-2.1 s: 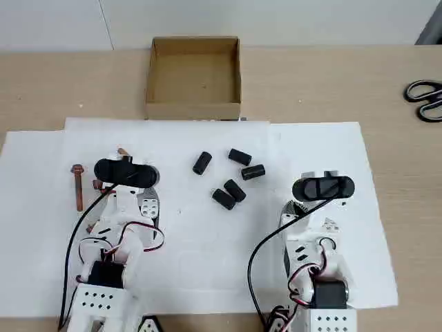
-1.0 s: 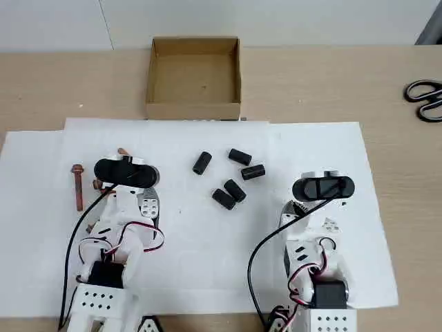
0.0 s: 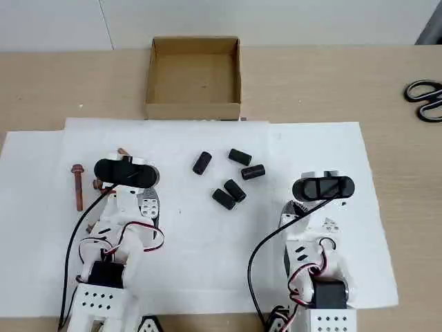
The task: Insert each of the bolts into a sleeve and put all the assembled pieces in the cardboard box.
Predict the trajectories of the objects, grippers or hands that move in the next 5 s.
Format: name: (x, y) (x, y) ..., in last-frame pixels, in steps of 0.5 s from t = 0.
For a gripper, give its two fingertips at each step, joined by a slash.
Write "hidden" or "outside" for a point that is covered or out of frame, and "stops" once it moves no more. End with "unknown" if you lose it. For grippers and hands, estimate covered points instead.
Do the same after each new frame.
left gripper: (148, 167)/(153, 168) (148, 167)/(153, 168) (148, 167)/(153, 168) (148, 167)/(153, 168) (155, 168)/(161, 169) (154, 173)/(160, 174) (151, 178)/(156, 181) (143, 181)/(149, 183) (145, 194)/(159, 196) (150, 196)/(169, 199) (155, 196)/(175, 200)
right gripper: (296, 196)/(302, 194) (296, 196)/(302, 194) (294, 195)/(299, 194) (293, 188)/(299, 187) (298, 193)/(305, 191) (295, 177)/(303, 176) (289, 156)/(298, 156) (258, 148)/(271, 144) (246, 156)/(260, 145) (240, 162)/(253, 147) (235, 164)/(248, 147)

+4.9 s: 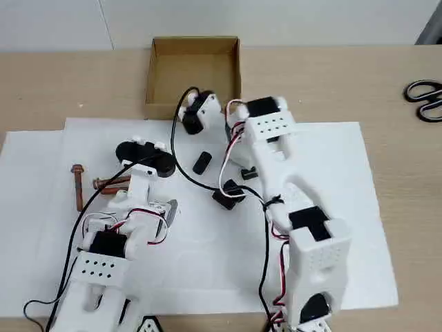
black cylindrical sleeve: hidden hidden hidden (244, 157) (266, 155) (280, 141) (297, 167) (304, 181) (309, 190) stops
left gripper: (155, 196)/(175, 200) (155, 196)/(175, 200) (155, 196)/(175, 200) (155, 196)/(175, 200) (155, 196)/(175, 200) (155, 195)/(175, 199) (150, 178)/(171, 182) (118, 171)/(140, 172) (81, 168)/(102, 164) (59, 166)/(79, 161) (66, 176)/(85, 172)
right gripper: (235, 164)/(249, 147) (235, 166)/(247, 148) (237, 164)/(245, 150) (240, 163)/(247, 151) (261, 159)/(268, 149) (274, 146)/(280, 135) (291, 170)/(301, 161) (297, 183)/(310, 175) (301, 192)/(314, 185) stops

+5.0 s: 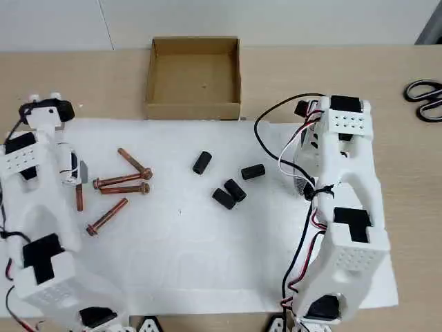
black cylindrical sleeve: (309, 190) (309, 186) (310, 182) (311, 178) hidden hidden (255, 156) hidden hidden hidden hidden
copper-colored bolt: (78, 187) (79, 187) (81, 186) (82, 185) (77, 145) (98, 107) (138, 72) (154, 116) (163, 144) (171, 161) (170, 159)
left gripper: (66, 176)/(85, 172) (70, 177)/(86, 174) (74, 178)/(86, 176) (79, 179)/(87, 178) (72, 135)/(81, 134) (92, 94)/(103, 93) (130, 54)/(145, 52) (142, 95)/(159, 93) (147, 127)/(162, 122) (154, 148)/(169, 142) (152, 146)/(168, 139)
right gripper: (301, 192)/(314, 185) (302, 188)/(315, 181) (302, 184)/(316, 177) (303, 180)/(316, 174) (296, 154)/(311, 149) (278, 149)/(294, 145) (252, 159)/(268, 154) (228, 171)/(244, 164) (202, 180)/(215, 171) (192, 189)/(205, 178) (186, 194)/(199, 183)

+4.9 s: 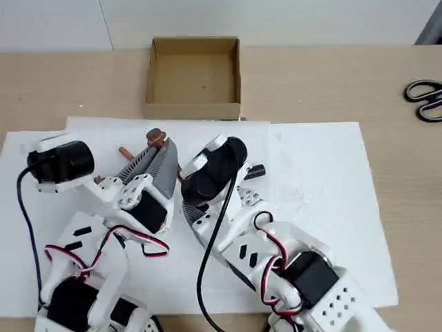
copper-colored bolt: (171, 160) (170, 158) (169, 157) (172, 159) (179, 164) (183, 174) (186, 183) hidden hidden (212, 182) hidden
left gripper: (153, 146)/(168, 139) (151, 145)/(167, 138) (150, 144)/(166, 137) (154, 147)/(169, 140) (160, 152)/(175, 146) (164, 164)/(179, 158) (167, 174)/(181, 171) (174, 174)/(197, 185) (162, 166)/(181, 174) (144, 156)/(157, 157) (113, 156)/(119, 156)
right gripper: (186, 194)/(200, 183) (185, 195)/(198, 184) (184, 197)/(197, 185) (184, 197)/(197, 186) (184, 196)/(197, 185) (184, 196)/(197, 185) (184, 195)/(197, 184) (189, 192)/(202, 181) (194, 185)/(208, 175) (198, 178)/(213, 169) (232, 167)/(247, 159)

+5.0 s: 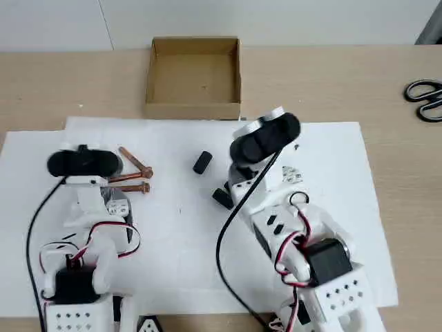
black cylindrical sleeve: hidden hidden hidden (217, 79) hidden hidden hidden (227, 93) stops
copper-colored bolt: hidden hidden hidden (218, 80) hidden hidden hidden (227, 91) stops
left gripper: (113, 156)/(119, 156) (122, 173)/(128, 174) stops
right gripper: (232, 167)/(247, 159) (220, 136)/(234, 130) (216, 112)/(230, 108) (212, 88)/(225, 85) (210, 81)/(228, 77) (207, 95)/(228, 92) (198, 129)/(221, 127) (188, 150)/(211, 149) (185, 155)/(208, 155) (188, 160)/(209, 160) (192, 160)/(209, 160)

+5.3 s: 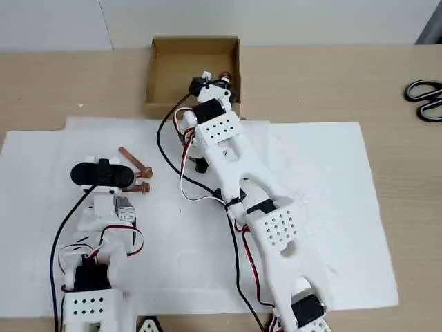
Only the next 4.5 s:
black cylindrical sleeve: (202, 162) (229, 145) (278, 126) (327, 171) (348, 204) (359, 214) (366, 219) stops
left gripper: (122, 173)/(128, 174) (120, 170)/(126, 170) (116, 164)/(122, 165) (111, 167)/(123, 172) (107, 170)/(116, 183) (110, 175)/(116, 193) (117, 179)/(121, 199) (125, 174)/(128, 192) (129, 184)/(131, 199) (130, 188)/(131, 198)
right gripper: (195, 160)/(209, 160) (222, 142)/(236, 144) (271, 120)/(285, 125) (320, 165)/(335, 171) (343, 197)/(357, 205) (354, 207)/(367, 216) (362, 211)/(374, 222) stops

